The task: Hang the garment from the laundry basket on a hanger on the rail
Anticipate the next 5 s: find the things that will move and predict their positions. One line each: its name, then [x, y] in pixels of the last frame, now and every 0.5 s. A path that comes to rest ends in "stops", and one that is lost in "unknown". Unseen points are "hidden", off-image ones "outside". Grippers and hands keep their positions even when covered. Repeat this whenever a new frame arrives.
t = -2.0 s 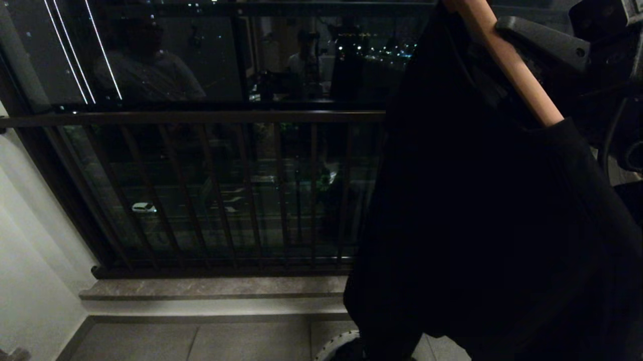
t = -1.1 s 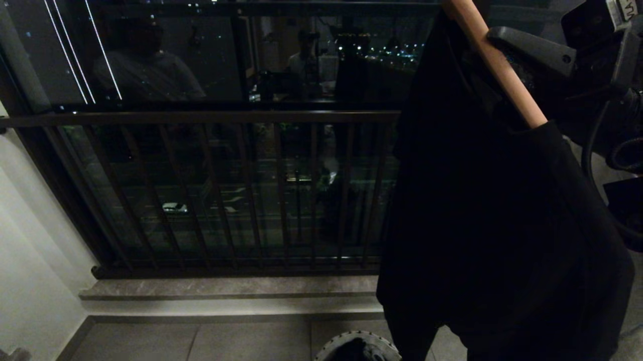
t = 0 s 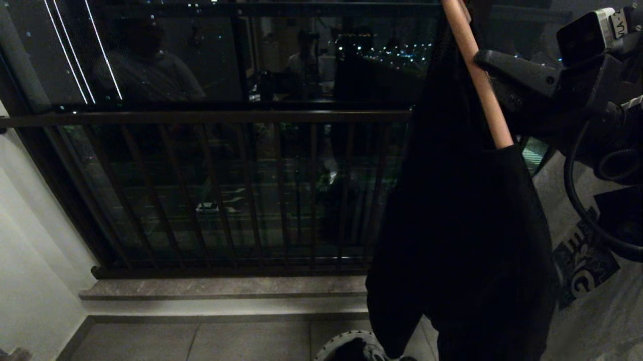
black t-shirt: [465, 231] [469, 237] [492, 231] [489, 233] [511, 233] [498, 241] [430, 256] [399, 259] [413, 252] [427, 252] [416, 254]
wooden hanger: [469, 54] [474, 59] [479, 65] [487, 64] [502, 56] [480, 69] [415, 100] [391, 105] [397, 101] [403, 99] [396, 102]
robot's right gripper: [508, 81] [514, 82] [511, 94] [529, 98] [549, 103] [573, 71] [606, 51] outside outside outside outside

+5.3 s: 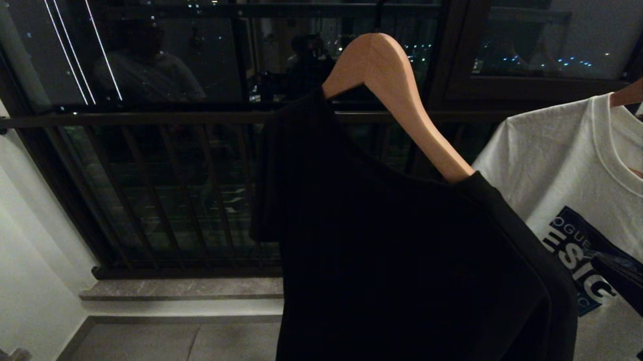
black t-shirt: [407, 256] [417, 256] [410, 256] [402, 258] [399, 259] [397, 258] [381, 247] [359, 234] [337, 231] [321, 229] [308, 230]
wooden hanger: [390, 104] [396, 105] [391, 106] [389, 107] [388, 108] [387, 108] [374, 97] [356, 81] [330, 80] [316, 79] [297, 79]

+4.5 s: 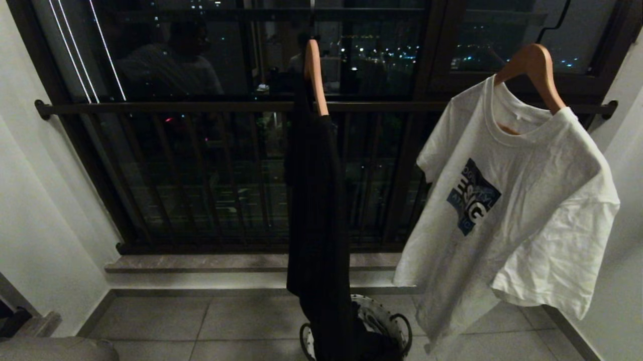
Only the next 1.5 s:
black t-shirt: [320, 229] [307, 230] [301, 232] [297, 233]
wooden hanger: [315, 79] [295, 79] stops

